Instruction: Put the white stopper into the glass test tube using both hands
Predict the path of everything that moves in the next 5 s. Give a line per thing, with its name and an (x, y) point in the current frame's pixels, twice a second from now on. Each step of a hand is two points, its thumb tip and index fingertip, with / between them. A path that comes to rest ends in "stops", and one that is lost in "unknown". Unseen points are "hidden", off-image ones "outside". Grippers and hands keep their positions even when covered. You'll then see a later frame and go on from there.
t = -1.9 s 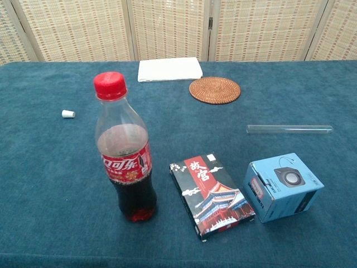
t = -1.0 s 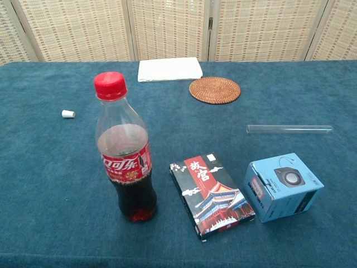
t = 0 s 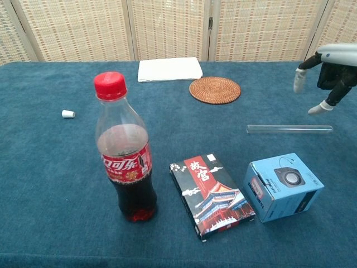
glass test tube: (289, 129) (289, 129) (289, 129) (289, 129) (289, 129) (286, 129) (285, 114) (316, 69) (350, 46) (352, 56) (349, 61)
left robot hand: outside outside outside outside outside outside outside (3, 31)/(6, 25) (34, 86)/(45, 74) (44, 100)/(54, 107) (51, 105)/(59, 111)
right robot hand: (310, 112)/(297, 91) (293, 124)/(284, 108) (284, 132)/(278, 122) (287, 134)/(283, 124) (284, 134)/(281, 126) (280, 132)/(277, 125) (281, 117)/(278, 109) (311, 73)/(307, 63) (350, 53)/(347, 42) (352, 64)/(349, 52) (347, 67)/(344, 57)

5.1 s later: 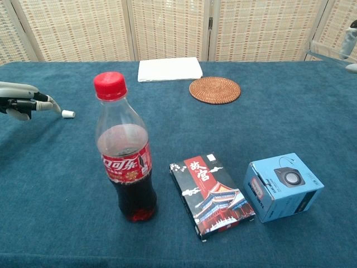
glass test tube: (349, 61) (349, 60) (353, 60) (355, 55) (355, 55) (355, 60) (356, 63) (356, 65) stops
white stopper: (69, 114) (73, 113) (77, 112) (77, 112) (77, 112) (77, 112) (77, 112) (77, 112) (77, 112) (77, 112) (76, 109)
left robot hand: (52, 106)/(60, 112) (60, 103)/(68, 109) (66, 98)/(74, 103) (56, 87)/(72, 70) (68, 96)/(81, 83) (74, 106)/(84, 95) (77, 112)/(85, 103) (76, 114)/(84, 106) (76, 114)/(83, 108) (76, 114)/(82, 108) (76, 110)/(80, 106)
right robot hand: (346, 68)/(343, 58) (346, 66)/(343, 56) (351, 66)/(349, 55) (355, 63)/(352, 51) (355, 62)/(353, 51) (354, 67)/(352, 56) (356, 70)/(353, 59) (356, 72)/(353, 61) (356, 72)/(354, 61) (356, 72)/(353, 62) (354, 73)/(351, 62)

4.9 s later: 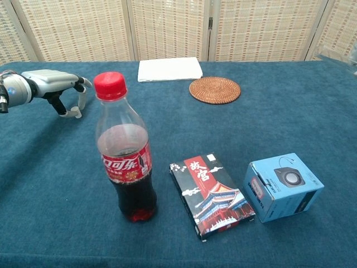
glass test tube: (355, 67) (350, 65) (302, 66) (243, 66) (194, 60) (178, 58) (175, 58) (174, 60) (173, 61) (172, 62) (178, 66)
white stopper: (76, 112) (75, 98) (78, 61) (92, 20) (120, 6) (136, 6) (142, 11) (144, 16) (147, 20) (148, 24) (141, 38)
left robot hand: (76, 113)/(81, 108) (76, 99)/(79, 94) (77, 59)/(80, 54) (89, 16)/(93, 12) (117, 3)/(121, 2) (133, 3)/(136, 0) (139, 7)/(143, 0) (141, 12)/(146, 5) (143, 15)/(149, 8) (147, 20)/(153, 10) (141, 25)/(153, 3)
right robot hand: (355, 73)/(351, 63) (350, 71)/(347, 61) (301, 71)/(299, 61) (243, 71)/(241, 61) (194, 67)/(194, 58) (177, 64)/(178, 55) (174, 63)/(175, 55) (173, 64)/(175, 56) (172, 65)/(174, 56) (172, 65)/(173, 57) (176, 69)/(177, 61)

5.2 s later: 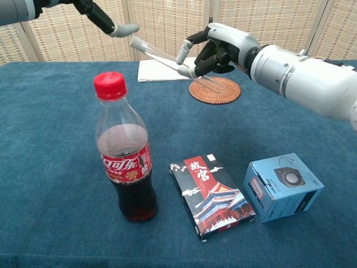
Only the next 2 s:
glass test tube: (181, 68) (213, 93) (217, 113) (216, 123) (215, 125)
white stopper: (138, 44) (168, 86) (173, 112) (176, 127) (176, 131)
left robot hand: (138, 28)/(153, 0) (91, 49)/(113, 14) (72, 57)/(94, 22) (68, 60)/(90, 25) (49, 58)/(68, 25)
right robot hand: (178, 70)/(179, 63) (208, 96)/(206, 89) (210, 116)/(210, 109) (212, 125)/(210, 116) (227, 105)/(223, 92)

